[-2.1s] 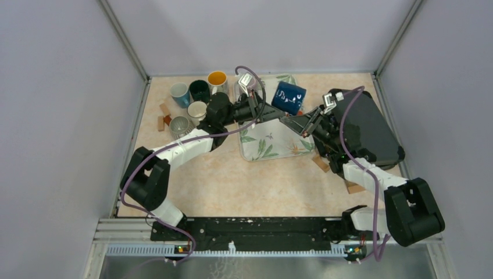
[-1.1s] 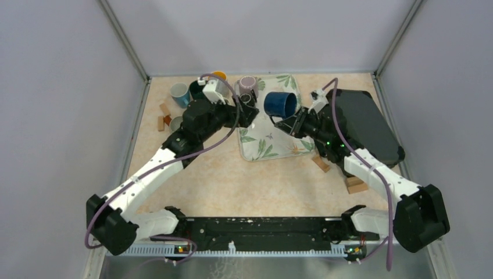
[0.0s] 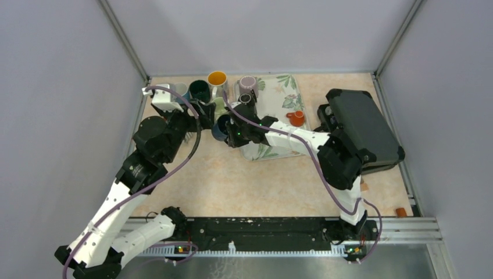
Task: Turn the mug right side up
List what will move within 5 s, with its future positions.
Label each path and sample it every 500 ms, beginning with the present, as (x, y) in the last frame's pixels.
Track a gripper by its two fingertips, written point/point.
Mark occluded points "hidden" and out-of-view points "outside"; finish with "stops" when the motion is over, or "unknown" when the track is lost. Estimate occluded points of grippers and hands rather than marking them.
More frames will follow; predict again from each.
robot's left gripper: (190, 104)/(214, 103) (187, 104)/(211, 103) (182, 104)/(207, 103) (182, 104)/(207, 103) (182, 104)/(207, 104) (182, 104)/(207, 104) (194, 103)/(218, 104) (216, 96)/(239, 98) (232, 92)/(251, 93) (235, 106)/(253, 109) (240, 113)/(252, 115)
robot's right gripper: (230, 144)/(232, 143) (233, 148)/(235, 147) (233, 148)/(234, 147) (234, 148)/(236, 147) (230, 146)/(234, 144) (225, 144)/(235, 140) (223, 137)/(243, 129) (264, 126)/(286, 125) (280, 123)/(302, 124) (282, 127)/(303, 128) (282, 128)/(303, 128)

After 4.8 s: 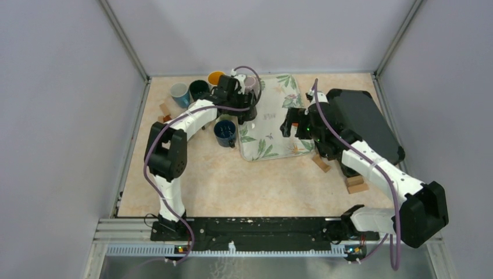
black mug with cream interior: (247, 107) (248, 107) (249, 107) (254, 110) (264, 114) (275, 112) (284, 91) stops
robot's left gripper: (238, 112)/(253, 114) (243, 114)/(250, 115) (247, 114)/(250, 115) (251, 116)/(254, 116) (262, 123)/(264, 123) (273, 120)/(274, 119) (281, 101)/(282, 100) (282, 99)/(283, 98) (283, 99)/(283, 98) (283, 99)/(283, 98) (281, 102)/(281, 101)
robot's right gripper: (282, 127)/(303, 128) (282, 128)/(303, 129) (282, 129)/(302, 130) (279, 133)/(299, 135) (276, 134)/(294, 137) (279, 127)/(295, 132) (285, 109)/(294, 115) (282, 102)/(284, 107) (280, 103)/(280, 106) (278, 104)/(278, 105) (275, 107)/(275, 108)

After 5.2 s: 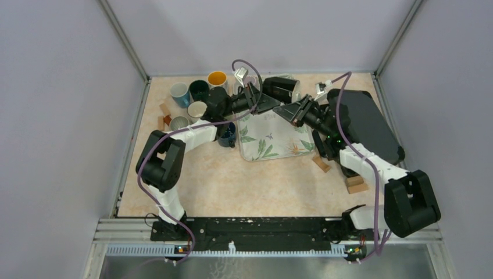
black mug with cream interior: (281, 89) (283, 96) (285, 104) (278, 113) (237, 135) (216, 159) (207, 149) (204, 146) (201, 144) stops
robot's left gripper: (280, 104)/(281, 102) (278, 111)/(283, 107) (264, 111)/(275, 108) (238, 95)/(255, 94) (218, 69)/(237, 70) (212, 75)/(232, 77) (205, 76)/(226, 77) (206, 76)/(226, 78) (209, 80)/(229, 82) stops
robot's right gripper: (274, 108)/(275, 109) (276, 114)/(278, 115) (282, 122)/(284, 123) (279, 131)/(281, 131) (240, 144)/(242, 143) (217, 157)/(220, 156) (210, 148)/(212, 147) (206, 146)/(208, 145) (205, 146)/(207, 144) (204, 148)/(209, 143) (204, 151)/(212, 144)

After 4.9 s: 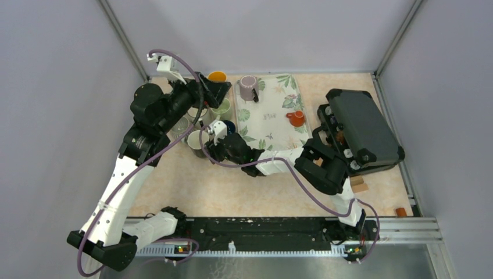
small orange cup: (297, 119) (297, 119) (297, 119) (297, 119) (296, 120) (295, 124) (293, 130) (289, 139) stops
robot's left gripper: (209, 81)/(229, 82) (210, 81)/(229, 82) (214, 78)/(233, 80) (221, 89)/(239, 89) (228, 104)/(245, 105) (230, 108)/(247, 110) (232, 111)/(249, 112) (238, 115)/(254, 117) (263, 124)/(275, 135) (281, 132)/(286, 140) (280, 139)/(283, 144)
robot's right gripper: (204, 151)/(212, 144) (203, 152)/(215, 142) (212, 139)/(229, 130) (257, 112)/(277, 111) (280, 105)/(300, 107) (279, 107)/(299, 108) (269, 121)/(288, 121) (276, 121)/(296, 122) (298, 122)/(320, 127) (308, 119)/(330, 125) (309, 119)/(330, 125)

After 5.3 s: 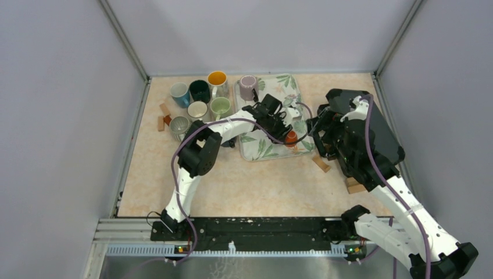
small orange cup: (290, 139) (291, 138) (293, 137) (294, 137) (295, 135) (295, 134) (288, 117) (279, 96) (282, 94) (287, 94) (288, 93)
robot's left gripper: (282, 138)/(284, 144) (283, 138)/(286, 143) (285, 138)/(286, 141) (285, 137)/(288, 141) (287, 136)/(288, 139) (288, 137)/(288, 138) (275, 122)/(276, 122) (276, 104)/(276, 104) (280, 103)/(280, 102) (284, 104)/(283, 104) (285, 103)/(285, 102)
robot's right gripper: (309, 120)/(330, 125) (308, 121)/(329, 127) (308, 121)/(329, 127) (308, 122)/(329, 128) (307, 123)/(328, 129) (307, 123)/(328, 129) (300, 124)/(319, 129) (288, 118)/(299, 123) (283, 111)/(286, 114) (284, 107)/(285, 110) (284, 105)/(284, 107)

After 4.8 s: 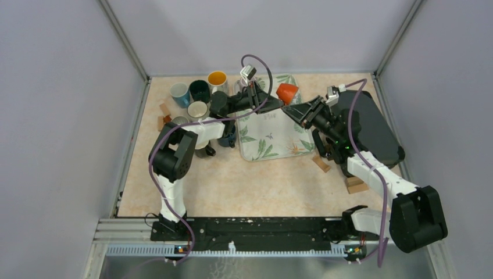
robot's left gripper: (284, 103)/(284, 103) (288, 102)/(287, 102) (287, 105)/(287, 104) (288, 104)/(287, 103) (288, 104)/(288, 103) (288, 108)/(288, 108) stops

